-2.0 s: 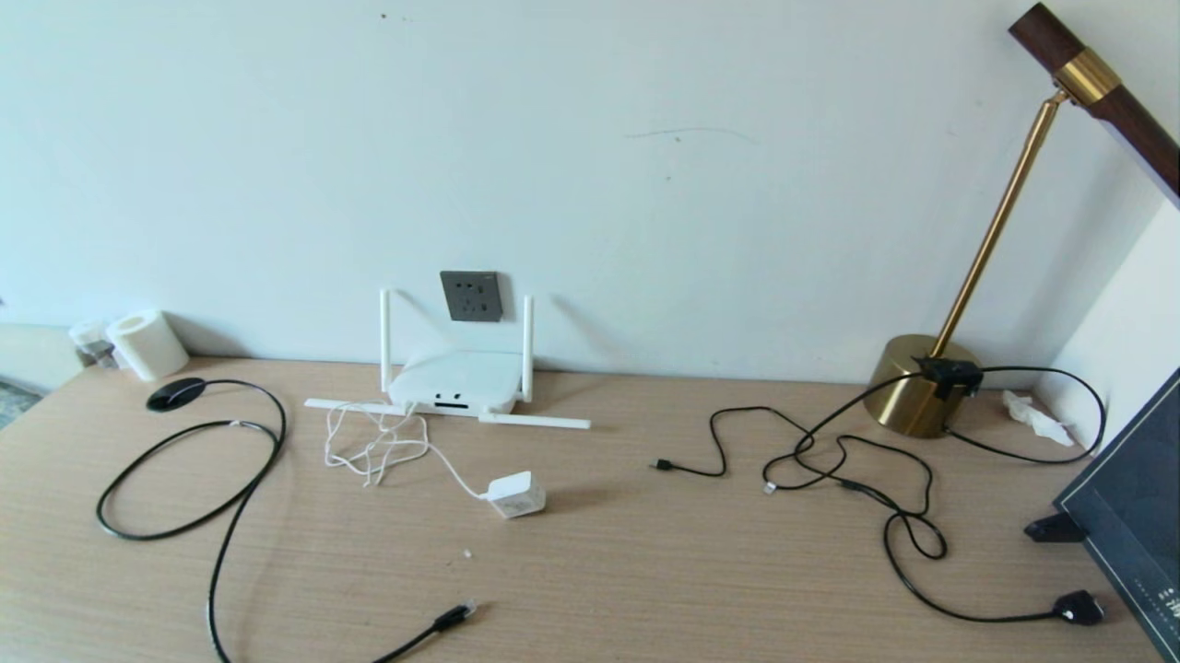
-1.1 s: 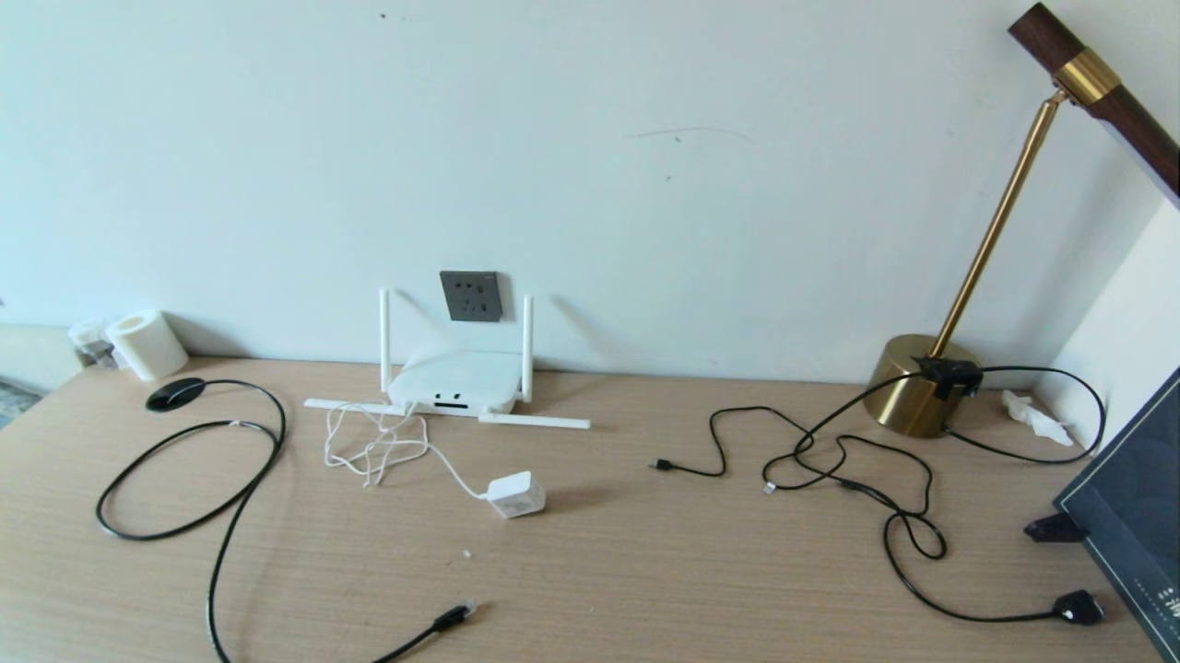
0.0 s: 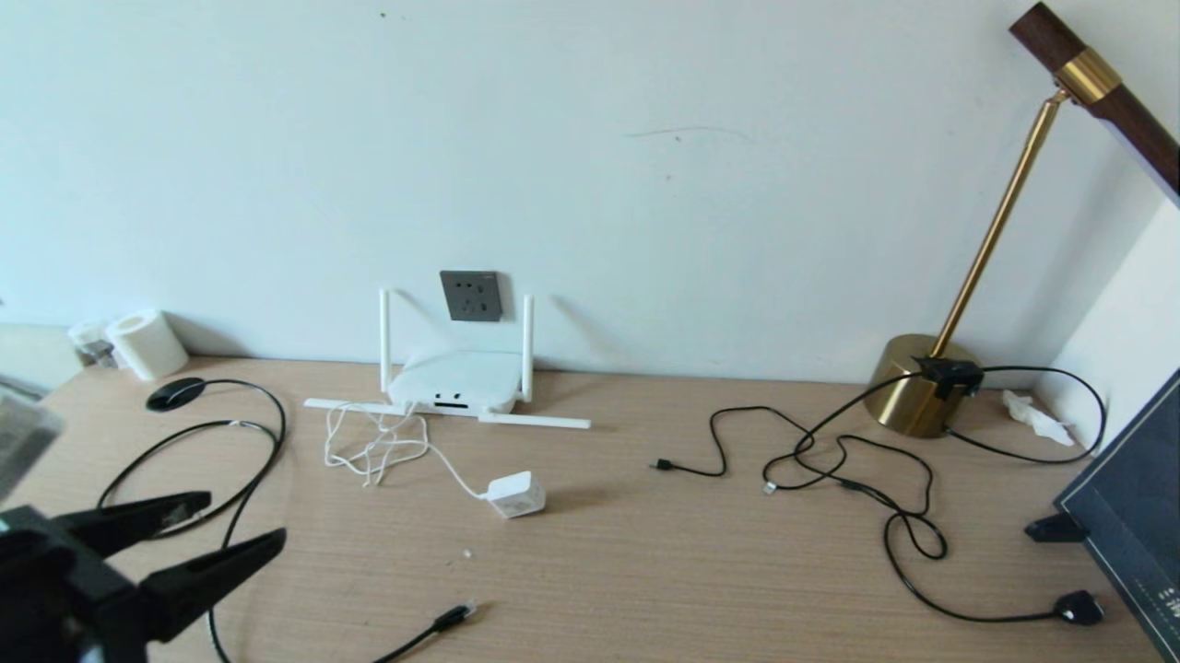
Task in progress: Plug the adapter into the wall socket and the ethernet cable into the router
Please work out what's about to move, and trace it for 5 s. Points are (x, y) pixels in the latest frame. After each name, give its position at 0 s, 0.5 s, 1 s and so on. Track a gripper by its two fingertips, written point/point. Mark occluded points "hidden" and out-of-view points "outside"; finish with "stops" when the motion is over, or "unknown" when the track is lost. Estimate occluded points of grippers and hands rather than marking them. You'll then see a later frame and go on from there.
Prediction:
white power adapter: (516, 494) (516, 494) (516, 494) (516, 494) (516, 494) (516, 494) (516, 494) (516, 494) (516, 494) (513, 499) (488, 473)
left gripper: (210, 497)/(286, 534) (382, 424)/(413, 508) (464, 410)/(451, 500) (509, 438)/(492, 518) (548, 459)/(533, 536) (528, 459)/(513, 535) (525, 463)/(510, 538) (535, 467)/(521, 542) (532, 476)/(528, 526) (528, 480)/(529, 518) (498, 448)/(511, 485)

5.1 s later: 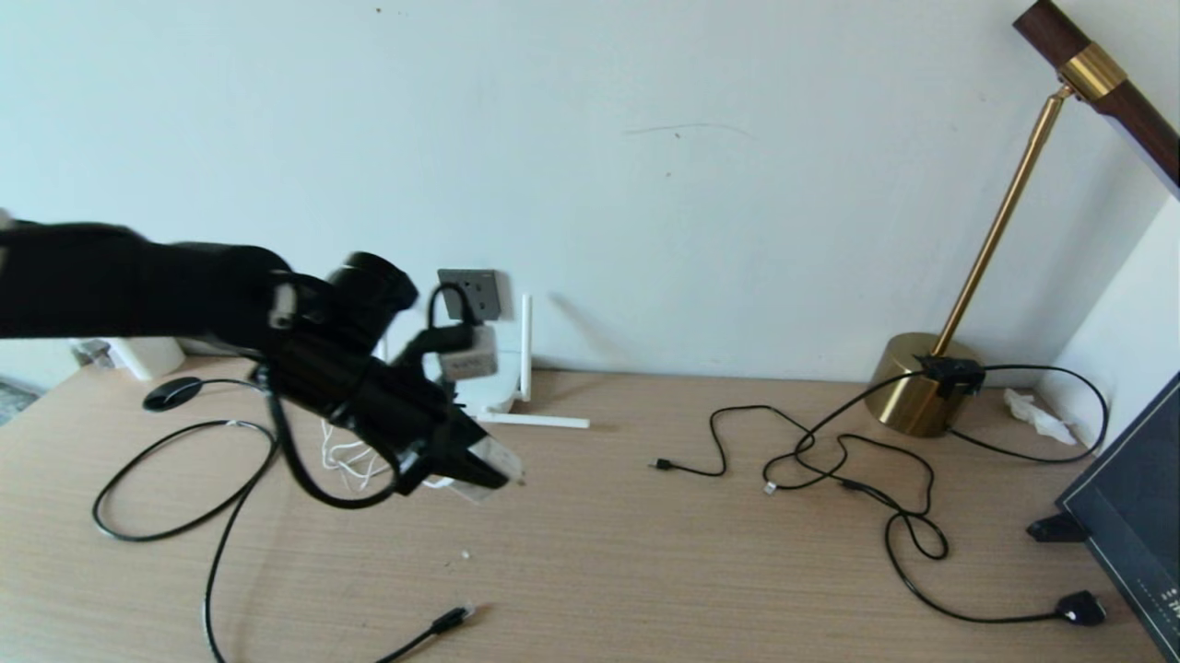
white power adapter: (485, 470) (398, 458) (334, 439) (410, 376) (426, 322) (434, 316) (441, 316) (448, 316) (446, 306) stops
left gripper: (494, 444)/(509, 481) (417, 424)/(433, 443) (357, 401)/(374, 404) (404, 360)/(427, 356) (412, 315)/(444, 308) (419, 311)/(452, 304) (425, 312)/(460, 306) (431, 313)/(466, 307) (429, 304)/(465, 297) stops

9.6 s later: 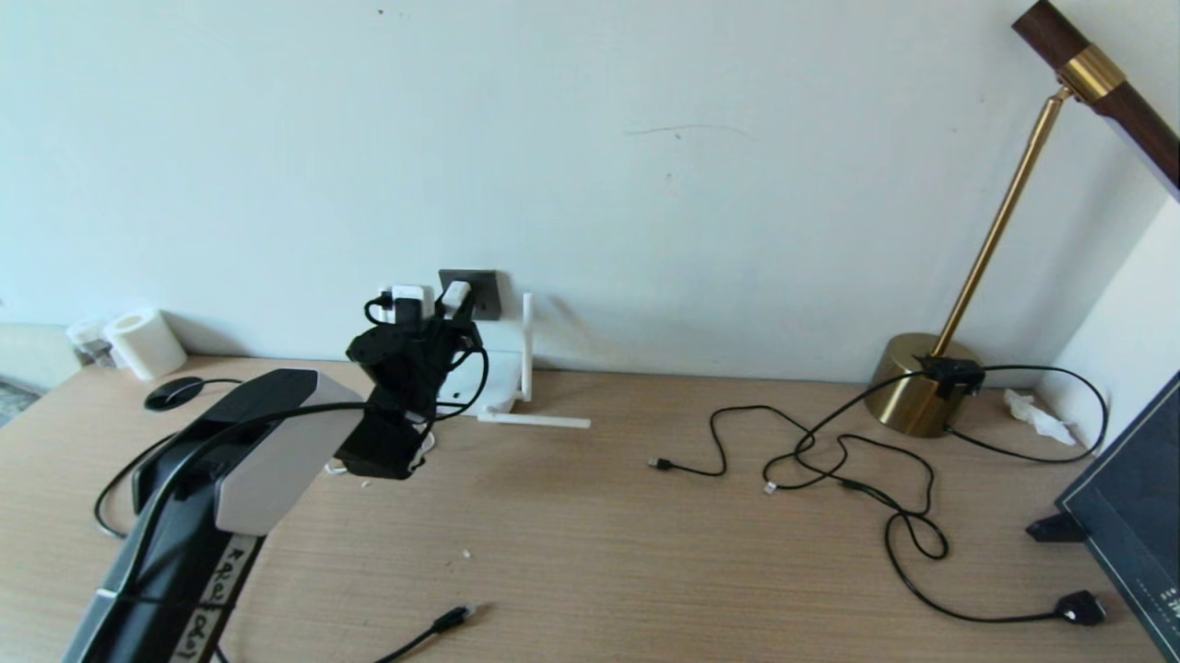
left gripper: (437, 298)/(474, 291) (438, 299)/(475, 291) (439, 300)/(476, 291) (441, 300)/(478, 291) (442, 300)/(479, 291) (442, 300)/(479, 291) (441, 300)/(480, 292) (432, 302)/(486, 297) (423, 308)/(489, 303) (411, 317)/(482, 315) (392, 320)/(464, 331)

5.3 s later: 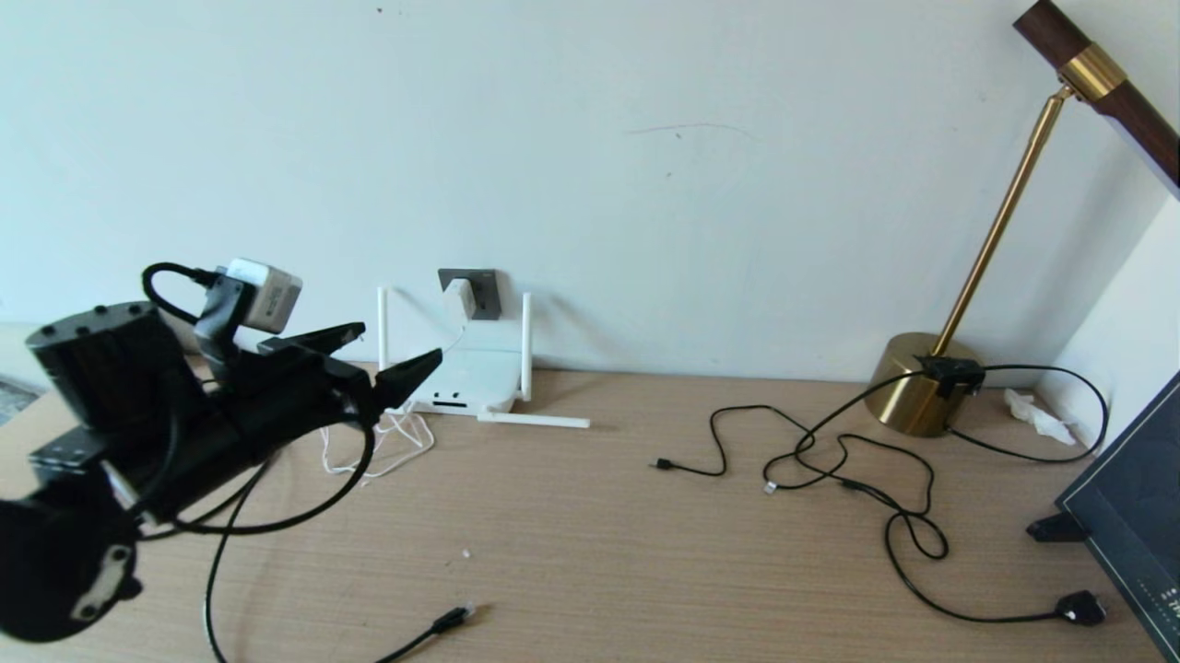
white power adapter: (461, 298) (461, 298) (461, 298) (461, 298) (461, 298) (461, 298) (461, 298) (461, 298) (463, 301) (483, 302) (490, 302)
black ethernet cable plug: (454, 617) (454, 617) (454, 617) (454, 617) (454, 617) (454, 617) (453, 618) (449, 626) (475, 568) (488, 493) (523, 440)
left gripper: (363, 328)/(442, 354) (375, 514)/(373, 604) (394, 559)/(386, 658) (414, 568)/(418, 661) (423, 572)/(431, 661) (428, 579)/(432, 661) (435, 595)/(440, 660) (435, 619)/(433, 639) (458, 568)/(457, 581) (470, 507)/(471, 521) (508, 453)/(509, 468)

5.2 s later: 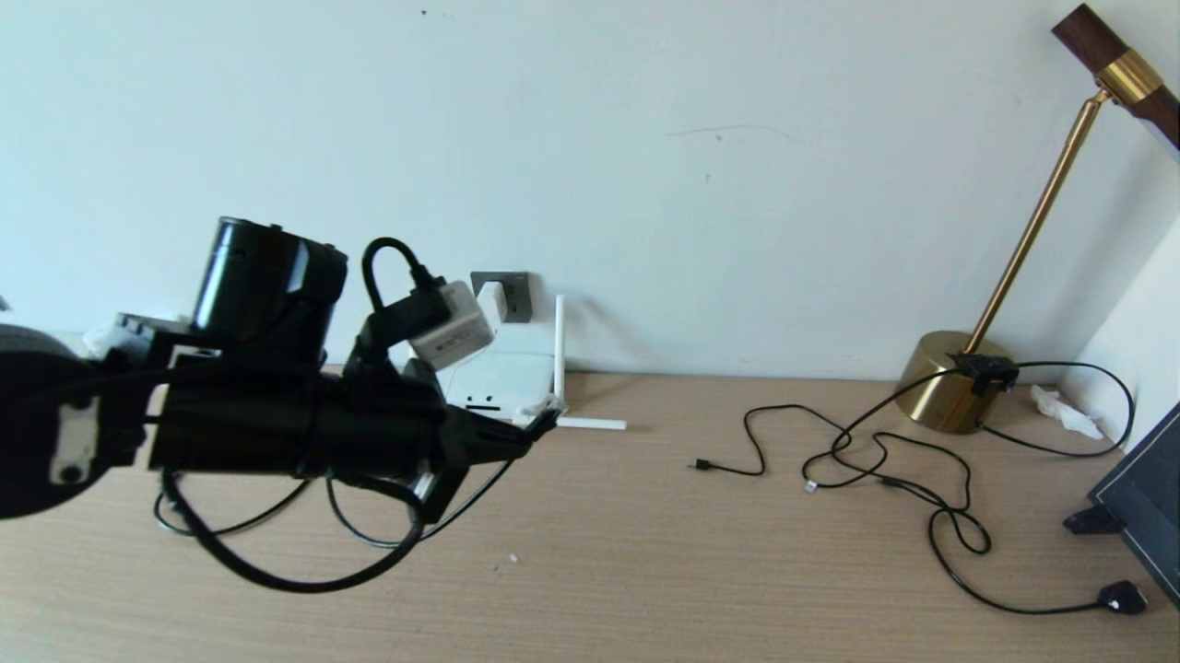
black ethernet cable plug: (542, 424) (646, 445) (750, 466) (835, 484) (841, 490) (847, 496) (852, 501) hidden hidden (913, 402) (896, 409)
left gripper: (529, 433)/(529, 448) (630, 449)/(630, 465) (731, 466)/(731, 482) (813, 480)/(813, 497) (820, 486)/(822, 504) (828, 493)/(831, 511) (831, 482)/(839, 517) (824, 423)/(848, 523) (814, 368)/(852, 532) (796, 337)/(826, 558) (787, 324)/(811, 580)
right gripper: outside outside outside (879, 416)/(860, 489) (870, 440)/(857, 494) (861, 465)/(854, 499) (858, 474)/(856, 495) (872, 441)/(872, 466) (887, 407)/(887, 436) (892, 379)/(894, 414) (876, 385)/(879, 422)

